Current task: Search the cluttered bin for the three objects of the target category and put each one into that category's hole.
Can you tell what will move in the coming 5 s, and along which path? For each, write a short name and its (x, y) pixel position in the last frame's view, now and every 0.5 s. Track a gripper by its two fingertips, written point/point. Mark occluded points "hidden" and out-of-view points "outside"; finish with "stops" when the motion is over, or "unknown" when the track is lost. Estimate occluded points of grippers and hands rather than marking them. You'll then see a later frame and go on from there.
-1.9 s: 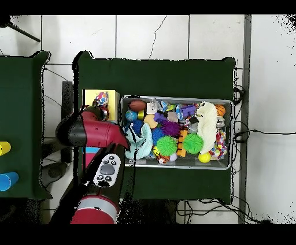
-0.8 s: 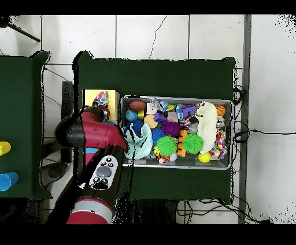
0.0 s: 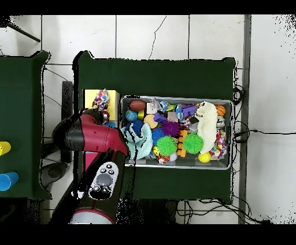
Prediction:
gripper: (103, 108)/(103, 108) (103, 108)/(103, 108) (102, 109)/(102, 109) (101, 110)/(101, 110) (94, 109)/(103, 110) (93, 108)/(103, 110) (92, 112)/(97, 113) (98, 113)/(98, 113) (99, 111)/(99, 111) (100, 104)/(100, 104) (105, 102)/(105, 102)

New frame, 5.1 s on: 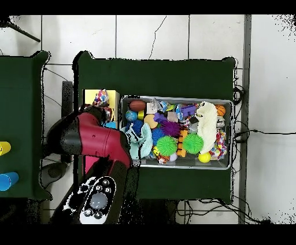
gripper: (107, 103)/(107, 103) (111, 106)/(111, 106) (108, 108)/(108, 108) (108, 108)/(108, 108) (108, 108)/(108, 108) (108, 107)/(108, 107) (106, 107)/(106, 107) (95, 110)/(95, 110) (97, 109)/(97, 109) (102, 105)/(102, 105) (100, 105)/(100, 105)

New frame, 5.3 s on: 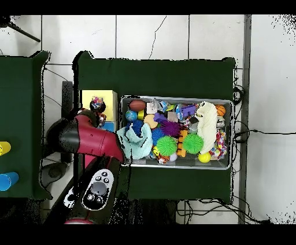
gripper: (99, 109)/(99, 109) (95, 117)/(95, 117) (93, 121)/(93, 121) (107, 125)/(107, 125) (137, 133)/(137, 133) (156, 140)/(156, 140) (170, 128)/(170, 128) (190, 129)/(190, 129) (191, 133)/(191, 133) (181, 135)/(181, 135) (175, 132)/(183, 134)

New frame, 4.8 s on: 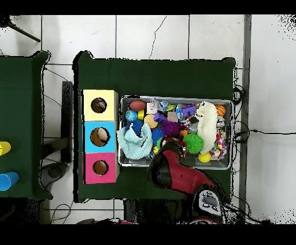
gripper: (177, 133)/(181, 134) (175, 131)/(184, 133) (179, 131)/(188, 134) (185, 127)/(194, 130) (183, 127)/(192, 129) (180, 124)/(189, 127) (182, 122)/(191, 124) (192, 117)/(201, 120) (194, 119)/(203, 122) stops

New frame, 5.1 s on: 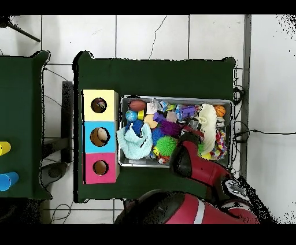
grey bottle with black cap: (194, 125) hidden hidden hidden (174, 128) (171, 126) (160, 129) (145, 135) (137, 138) stops
cream knitted cloth: (207, 128) (204, 130) (202, 131) (201, 130) (197, 127) (196, 125) stops
purple toy block: (188, 112) (185, 118) (184, 120) (184, 119) (184, 114) stops
gripper: (192, 120)/(200, 124) (185, 128)/(193, 132) (188, 130)/(189, 131) (186, 129)/(187, 129) (178, 125)/(179, 125) (173, 120)/(174, 121) (167, 123)/(168, 123) (150, 131)/(151, 131) (130, 136)/(140, 136) (132, 137)/(141, 137) (147, 132)/(157, 133)

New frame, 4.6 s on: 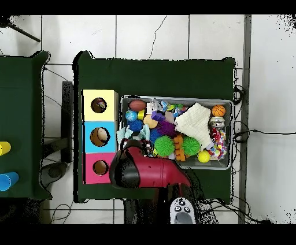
cream knitted cloth: (194, 124) (194, 124) (194, 124) (194, 124) (196, 124) (199, 123) (199, 122) (197, 120) (193, 117) (186, 118) (169, 123)
purple toy block: (185, 113) (185, 113) (185, 113) (185, 113) (186, 114) (188, 114) (188, 113) (187, 111) hidden hidden (191, 112)
gripper: (136, 136)/(146, 136) (156, 129)/(166, 131) (170, 128)/(180, 130) (180, 126)/(189, 128) (187, 129)/(196, 131) (191, 131)/(200, 133) (192, 128)/(192, 128) (193, 124)/(193, 124) (191, 122)/(191, 122) (184, 123)/(184, 123) (165, 131)/(165, 131)

